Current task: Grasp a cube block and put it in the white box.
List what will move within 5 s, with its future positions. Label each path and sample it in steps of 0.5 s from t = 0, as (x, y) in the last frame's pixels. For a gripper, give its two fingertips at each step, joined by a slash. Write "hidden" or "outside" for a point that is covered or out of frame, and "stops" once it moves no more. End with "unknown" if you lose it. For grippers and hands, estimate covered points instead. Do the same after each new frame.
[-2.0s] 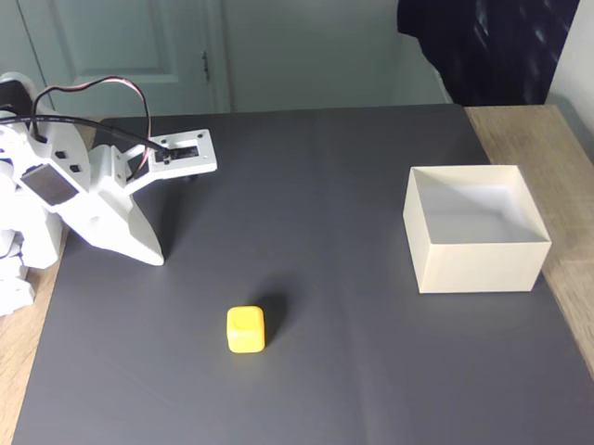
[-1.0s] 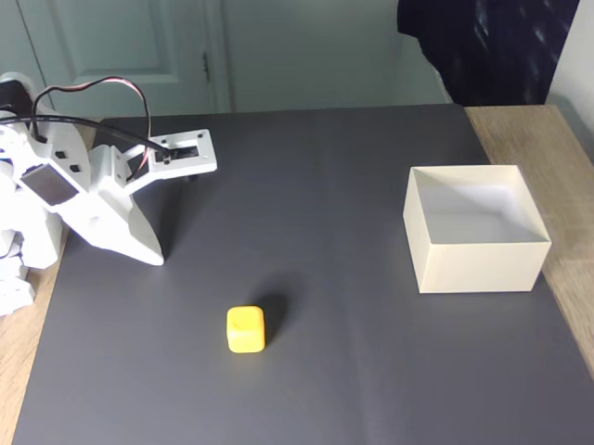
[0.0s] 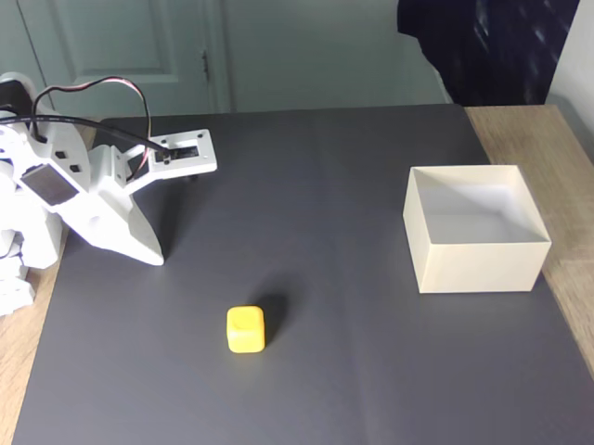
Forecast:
gripper: (165, 265)/(166, 264) (165, 265)/(166, 264) (165, 265)/(166, 264) (165, 267)/(165, 266) (165, 255)/(168, 250) (186, 233)/(195, 223) (207, 249)/(223, 238) (245, 289)/(265, 278) (249, 323)/(290, 302) (230, 342)/(283, 320) (238, 364)/(291, 344)

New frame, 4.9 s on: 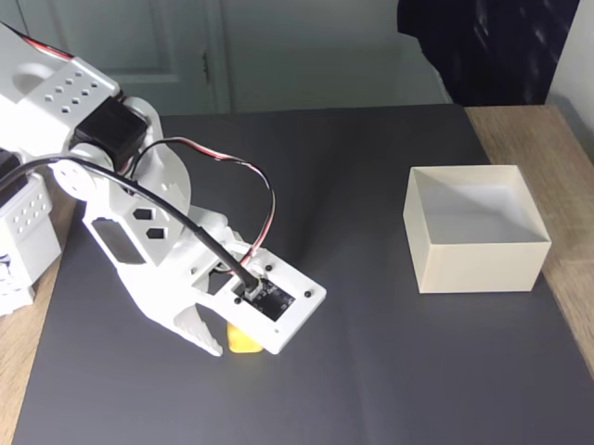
yellow cube: (246, 329) (246, 329) (248, 328) (254, 329) (258, 323) (272, 290) (306, 180) (402, 54) (440, 106) (478, 157) (480, 188)
gripper: (236, 365)/(289, 345) (245, 363)/(294, 344) (247, 360)/(286, 344) (251, 355)/(276, 344) (255, 347)/(275, 338) (273, 315)/(292, 304) (311, 200)/(325, 183) (419, 65)/(428, 42) (520, 101)/(530, 78) (506, 183)/(517, 164) (507, 187)/(520, 164)

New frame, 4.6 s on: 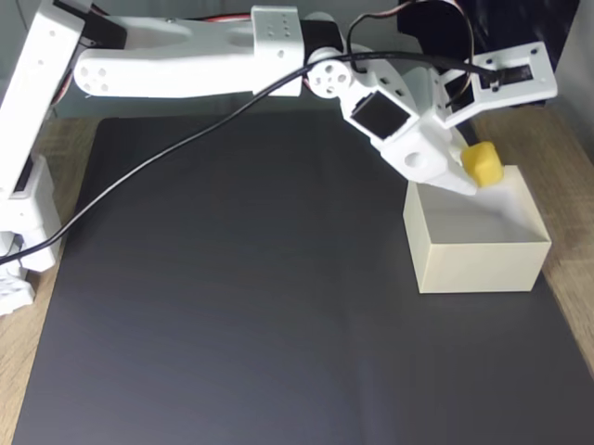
yellow cube: (483, 164) (480, 192) (477, 220) stops
gripper: (505, 187)/(515, 168) (508, 190)/(523, 164) (506, 205)/(520, 182) (433, 132)/(433, 132) (315, 143)/(315, 143) (254, 177)/(255, 177) (229, 196)/(229, 196) (216, 209)/(216, 208) (176, 247)/(176, 246) (165, 263)/(167, 260) (164, 267)/(167, 264)

